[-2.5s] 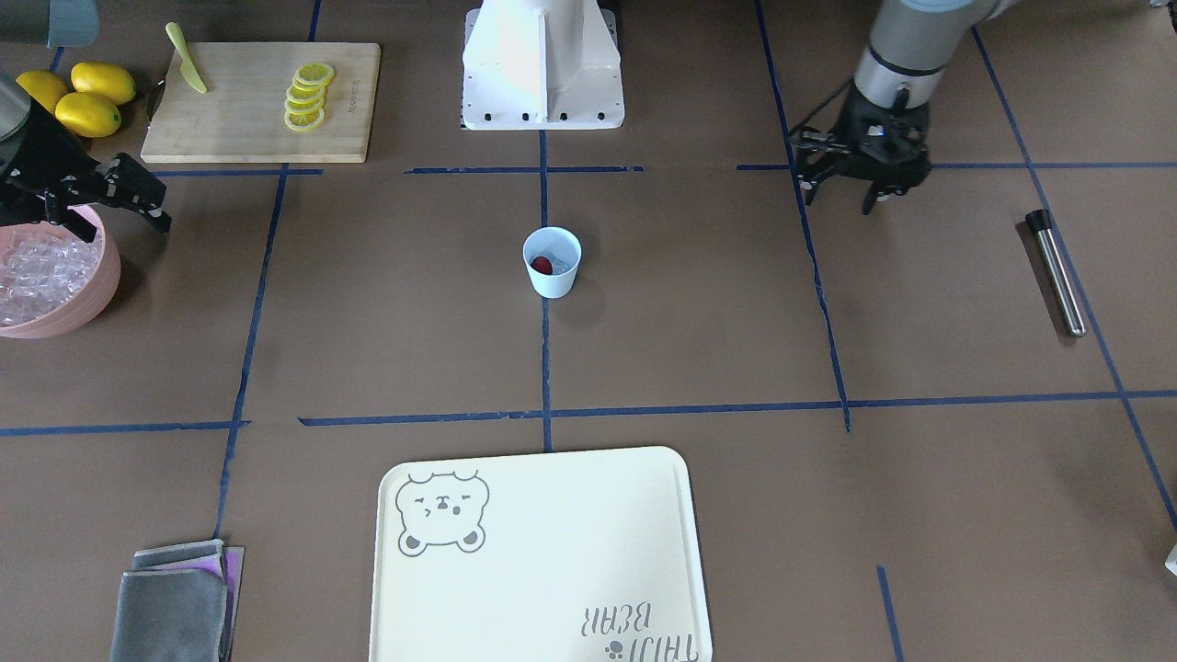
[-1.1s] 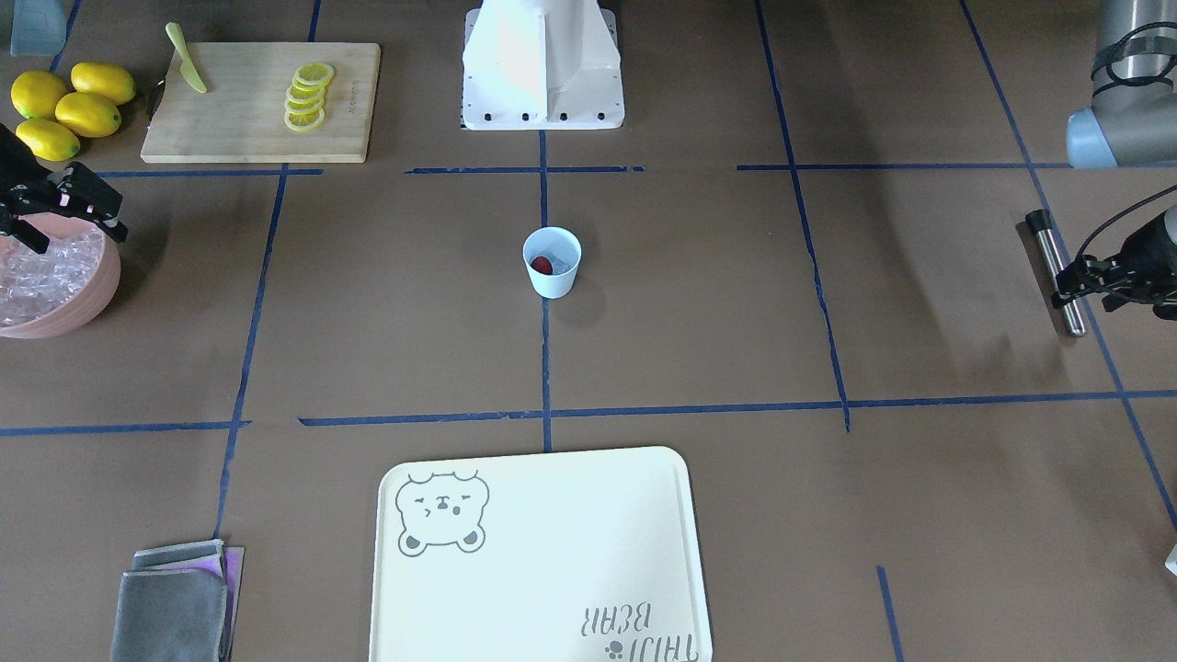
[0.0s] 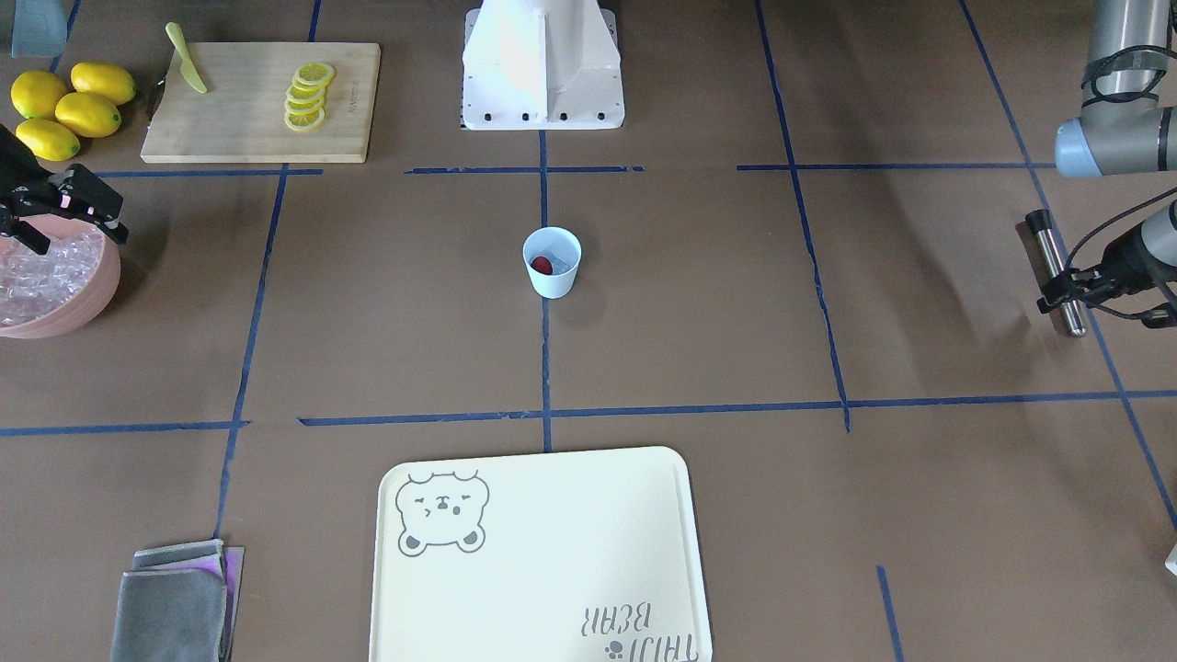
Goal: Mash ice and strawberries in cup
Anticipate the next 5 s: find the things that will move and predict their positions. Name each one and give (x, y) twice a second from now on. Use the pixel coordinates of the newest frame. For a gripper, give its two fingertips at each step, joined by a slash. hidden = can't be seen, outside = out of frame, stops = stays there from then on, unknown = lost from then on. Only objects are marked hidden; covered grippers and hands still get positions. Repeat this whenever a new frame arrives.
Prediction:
steel muddler with black tip: (1056, 272) (1035, 273) (1014, 274) (938, 264) (795, 241) (652, 219) (555, 208) (548, 219) (540, 230) (536, 235) (561, 240)
robot's left gripper: (1085, 303)/(1041, 307) (1066, 305)/(1038, 307) (1049, 311)/(1032, 311) (969, 310)/(951, 304) (792, 280)/(772, 265) (607, 239)/(588, 221) (528, 212)/(508, 197) (525, 219)/(506, 206) (522, 235)/(504, 223) (523, 241)/(506, 229) (512, 226)/(494, 213)

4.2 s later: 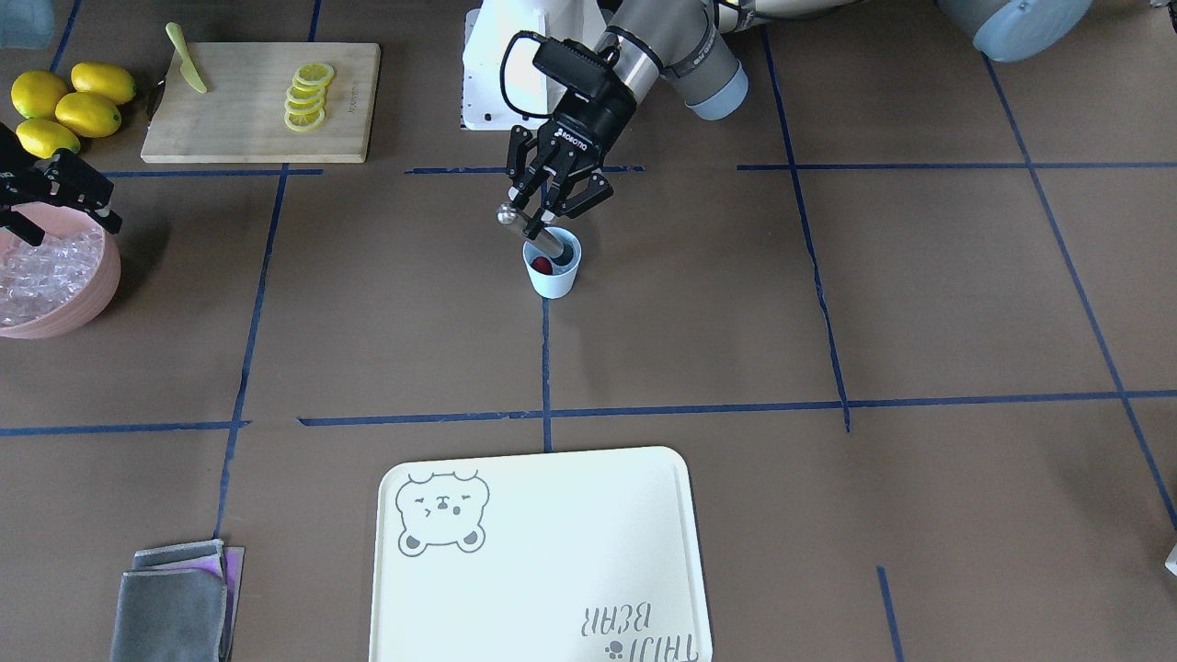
steel muddler with black tip: (537, 235) (535, 234) (596, 248) (665, 264) (739, 280) (941, 306) (988, 297) (1018, 284) (1047, 272) stops
robot's left gripper: (523, 240)/(506, 228) (522, 239)/(505, 227) (500, 204)/(481, 190) (552, 239)/(530, 228) (731, 294)/(706, 285) (944, 328)/(918, 323) (1066, 296)/(1042, 297) (1063, 290)/(1042, 292) (1065, 306)/(1046, 308) (1069, 310)/(1035, 313) (1164, 284)/(1092, 286)
robot's right gripper: (118, 228)/(46, 240) (118, 228)/(46, 240) (118, 229)/(46, 240) (117, 230)/(46, 241) (115, 232)/(43, 243) (110, 234)/(38, 244) (79, 236)/(7, 242) outside outside outside outside

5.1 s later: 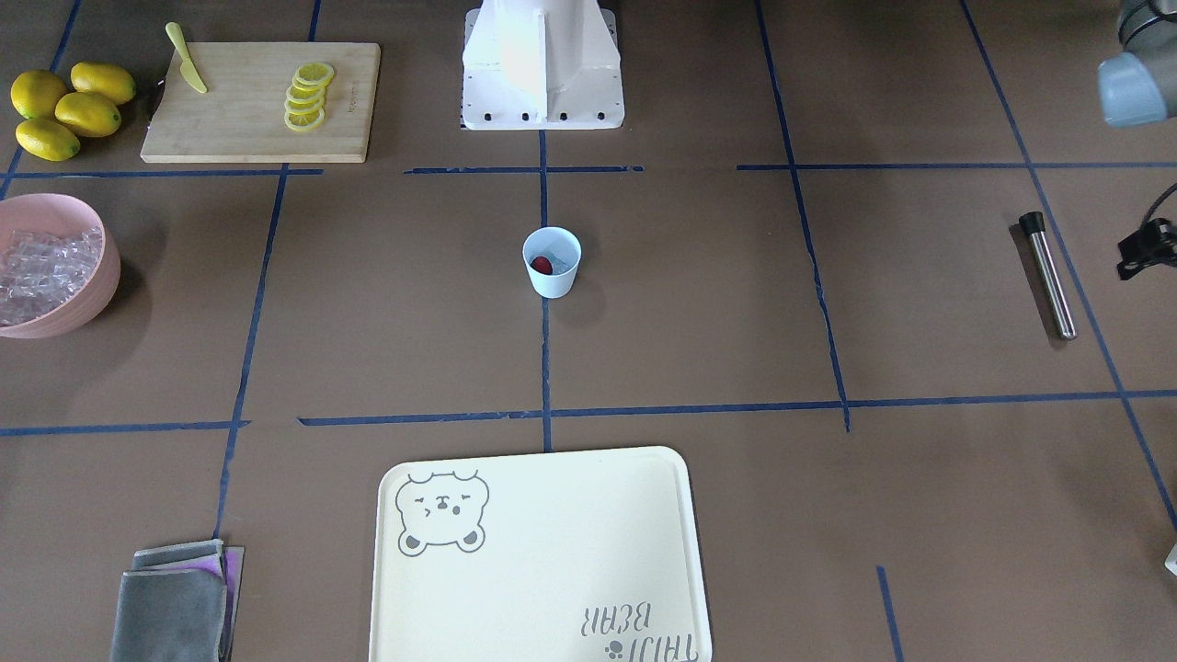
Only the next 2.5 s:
robot's left gripper: outside/(1124, 274) outside outside outside outside outside

